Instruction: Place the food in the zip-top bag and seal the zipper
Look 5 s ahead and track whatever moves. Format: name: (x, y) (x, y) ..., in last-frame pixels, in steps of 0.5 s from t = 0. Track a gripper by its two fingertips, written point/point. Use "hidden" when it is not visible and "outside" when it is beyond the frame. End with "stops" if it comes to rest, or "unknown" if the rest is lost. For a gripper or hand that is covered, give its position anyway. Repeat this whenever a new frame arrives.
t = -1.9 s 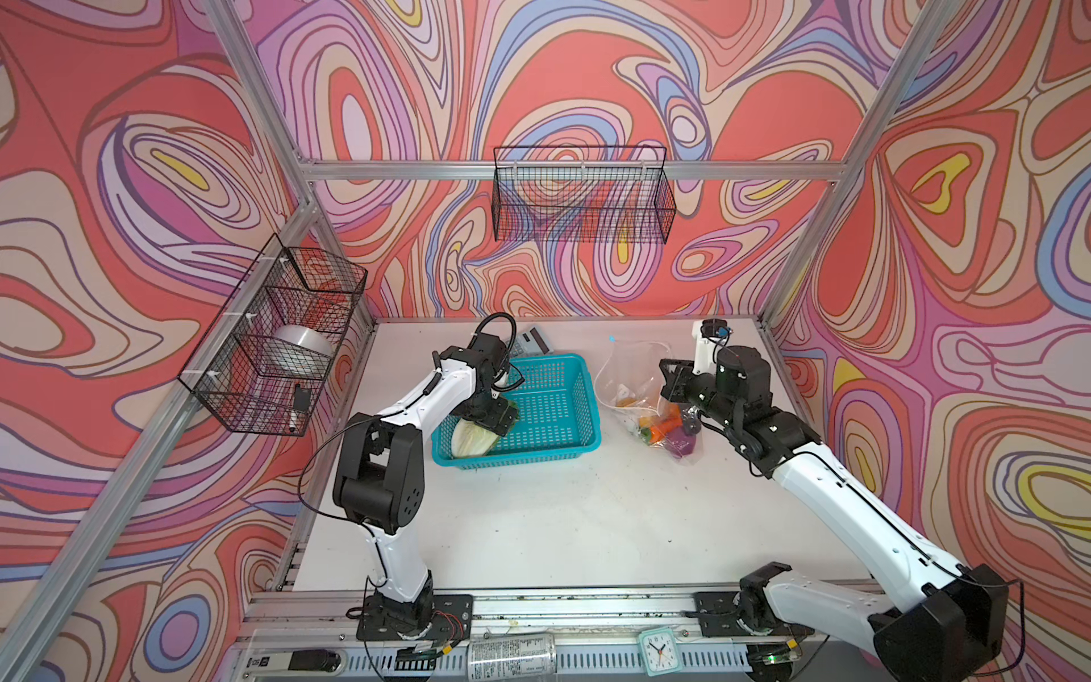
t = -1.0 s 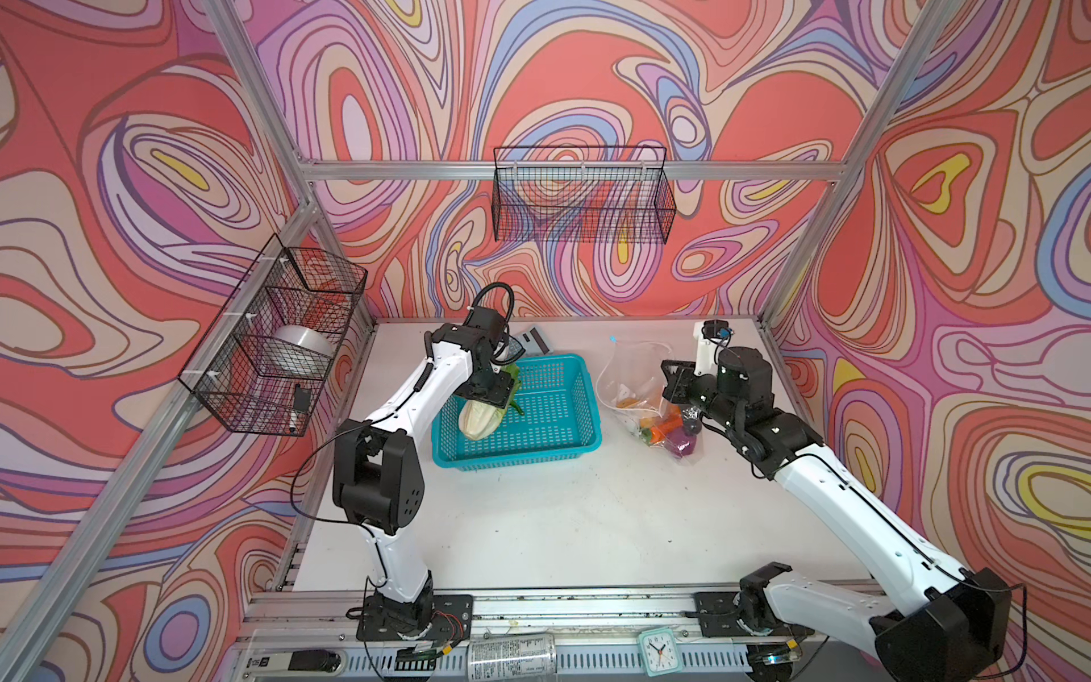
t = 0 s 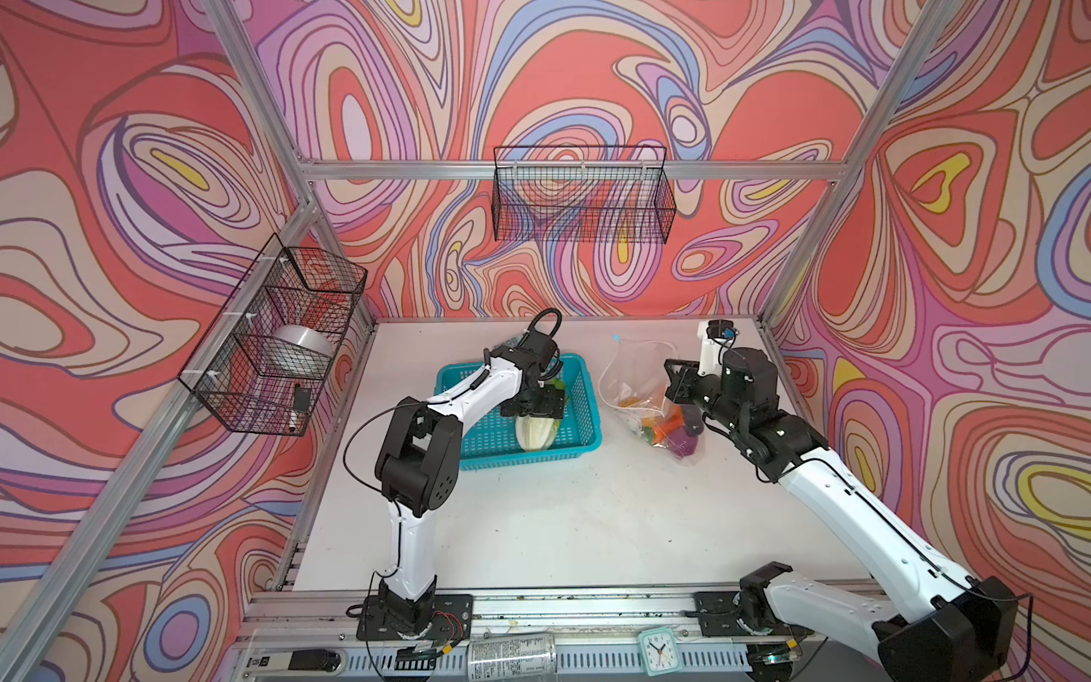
robot's left gripper: (520, 413)/(558, 414) (505, 383)/(541, 396) (489, 397)/(511, 410) (500, 394)/(521, 410) (497, 396)/(518, 408) (493, 398)/(513, 405) (475, 420)/(496, 424) (472, 413)/(504, 408) (474, 417)/(502, 404) (476, 412)/(501, 394) (480, 403)/(501, 386)

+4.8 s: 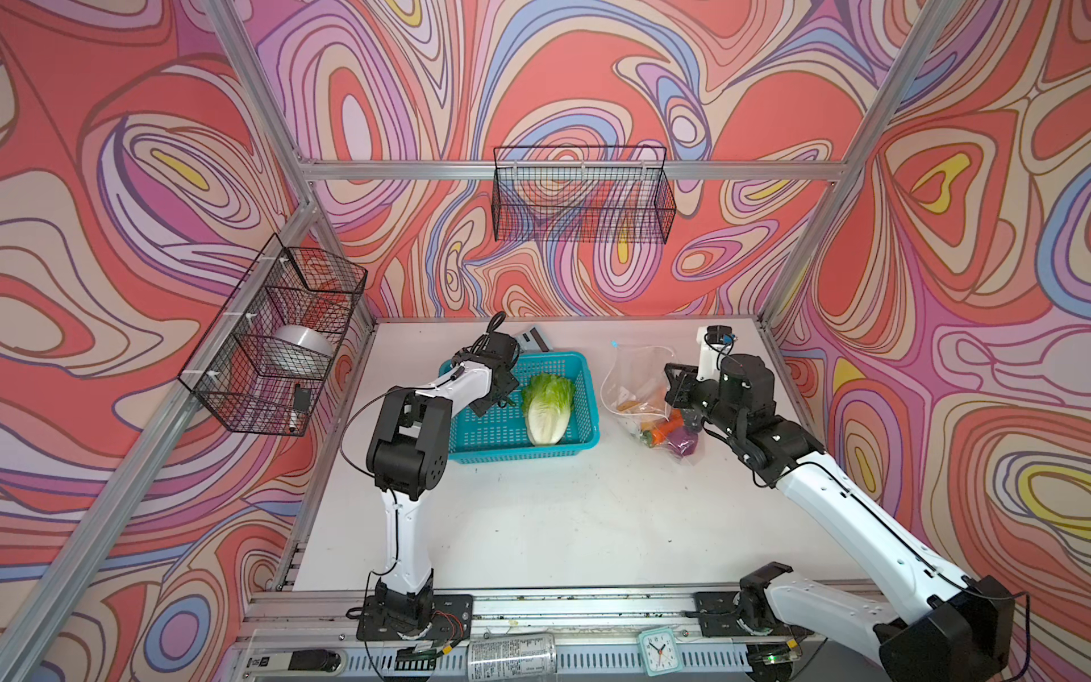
small green cucumber: hidden hidden hidden hidden hidden (610, 344) (648, 358) hidden (627, 396) stops
robot's left gripper: (480, 404)/(503, 386) (478, 408)/(496, 394) (481, 408)/(483, 407) (480, 399)/(483, 398) (527, 365)/(529, 364) (605, 348)/(607, 348) (648, 365)/(651, 366) (632, 387)/(646, 390) (598, 359)/(641, 368) (520, 371)/(563, 376) (529, 385)/(567, 392)

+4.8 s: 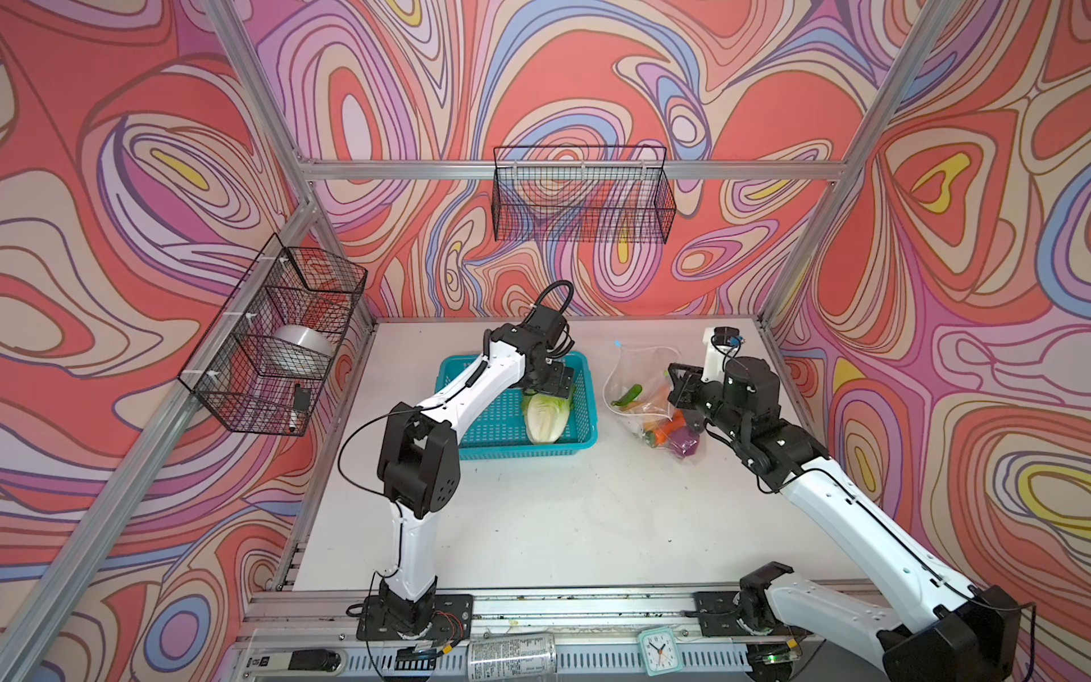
napa cabbage: (547, 407) (547, 407) (546, 409) (544, 408) (546, 377) (583, 355) (624, 351) (632, 346) (636, 352) (636, 364) (638, 364)
robot's left gripper: (523, 382)/(563, 389) (532, 399)/(570, 405) (533, 410)/(570, 417) (539, 408)/(562, 412) (533, 369)/(559, 372) (564, 337)/(586, 333) (622, 335)/(647, 338) (624, 338)/(649, 343) (632, 349)/(658, 355) (630, 362)/(657, 369) (623, 363)/(666, 376)

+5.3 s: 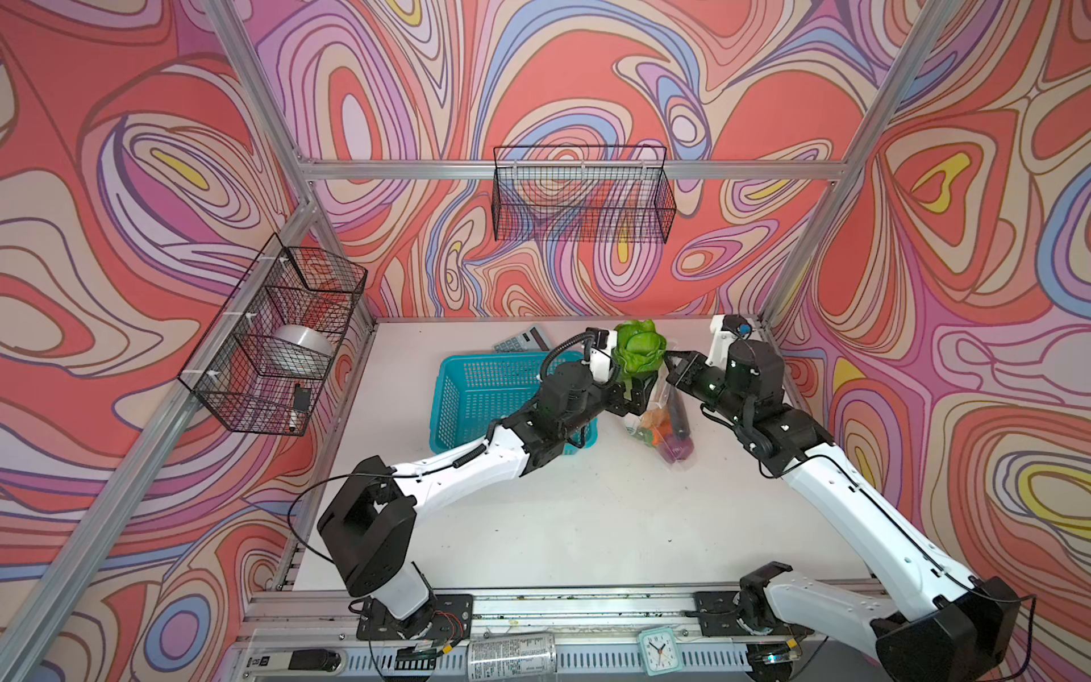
napa cabbage: (639, 360) (635, 377) (634, 382) (634, 381) (638, 378) (642, 377) (644, 376) (651, 372) (651, 379) (643, 396) (629, 406)
purple onion: (677, 447) (697, 441) (702, 440) (701, 439) (700, 439) (699, 442) (693, 443) (673, 447) (678, 444) (682, 437) (670, 442)
robot's left gripper: (615, 362)/(656, 374) (592, 369)/(628, 377) (576, 394)/(599, 396) (596, 423)/(613, 410) (614, 410)/(624, 398) (627, 402)/(627, 402) (625, 391)/(625, 391) (615, 360)/(615, 360) (654, 377)/(655, 377) (669, 386)/(669, 386) (591, 353)/(615, 350)
robot's right gripper: (665, 354)/(666, 354) (666, 361)/(667, 362) (668, 360)/(669, 361) (669, 360)/(669, 360) (671, 359)/(672, 359) (671, 359)/(672, 359) (675, 359)/(676, 359) (685, 359)/(686, 360) (685, 342)/(686, 342) (664, 349)/(665, 348) (662, 359)/(663, 359)

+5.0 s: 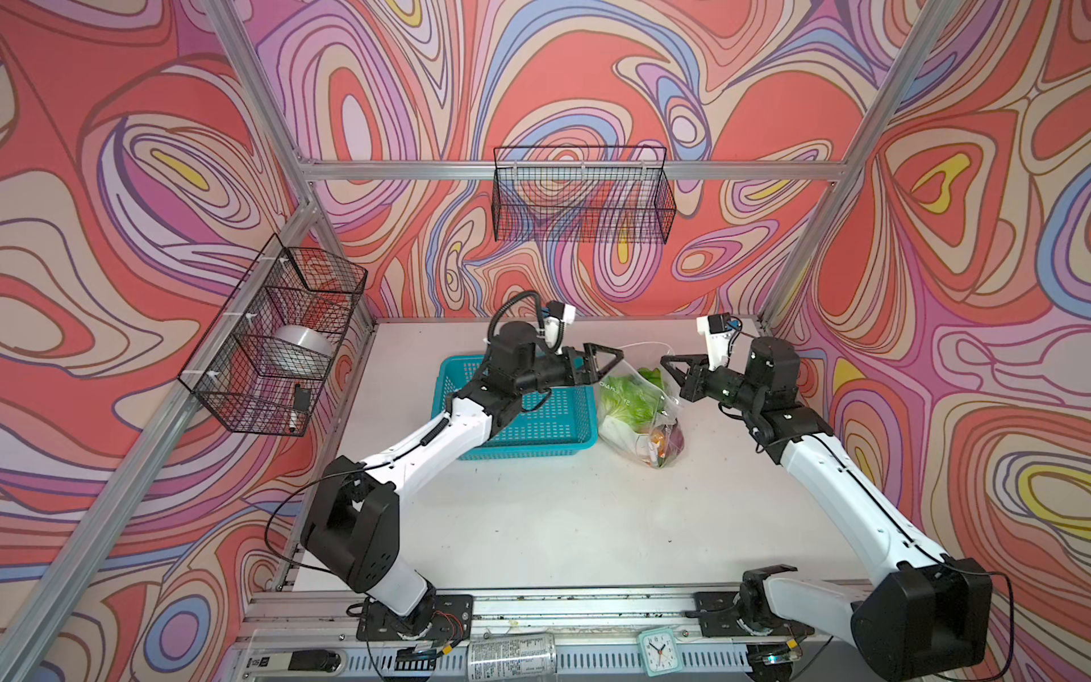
robot's left gripper: (597, 358)/(622, 355) (584, 354)/(596, 360) (598, 358)/(603, 364) (612, 359)/(612, 359) (614, 353)/(614, 354) (622, 364)/(622, 364) (621, 364)/(622, 364) (620, 365)/(620, 365) (618, 363)/(618, 364) stops
robot's right gripper: (662, 359)/(663, 359) (663, 360)/(664, 360) (660, 357)/(660, 357) (660, 358)/(661, 358) (664, 333)/(680, 328) (618, 344)/(632, 329) (615, 353)/(621, 344) (613, 355)/(618, 346) (614, 355)/(615, 353) stops

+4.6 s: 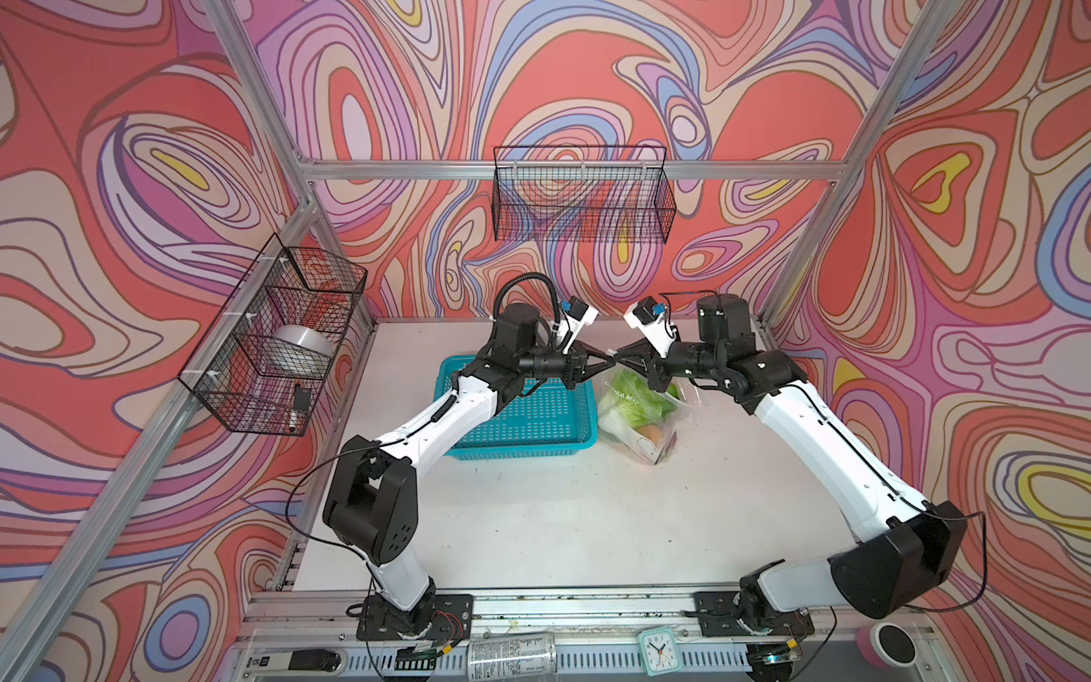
napa cabbage: (638, 404) (634, 404) (631, 402) (628, 403) (625, 401) (624, 399) (625, 392) (626, 387) (629, 391) (630, 410) (622, 459)
clear zip-top bag: (644, 407) (641, 406) (639, 403) (636, 402) (631, 400) (629, 399) (629, 392) (630, 387) (635, 390) (638, 406) (632, 457)
purple onion: hidden (665, 440) (662, 440) (659, 443) (657, 443) (656, 442) (655, 432) (655, 425) (655, 427) (653, 451) (643, 519)
robot's left gripper: (613, 360)/(613, 361) (610, 358)/(610, 358) (604, 349)/(604, 349) (598, 341)/(598, 341) (591, 337)/(592, 337) (591, 336)/(591, 336) (592, 332)/(593, 332) (602, 336)/(603, 337) (601, 336)/(603, 337) (526, 319)/(557, 315) (514, 338)/(543, 329)
robot's right gripper: (618, 357)/(619, 355) (624, 358)/(626, 356) (635, 362)/(637, 360) (657, 376)/(659, 375) (676, 400)/(678, 399) (682, 408)/(685, 406) (655, 382)/(685, 368) (640, 367)/(665, 349) (649, 355)/(650, 354) (650, 378)/(651, 377) (656, 413)/(656, 413)

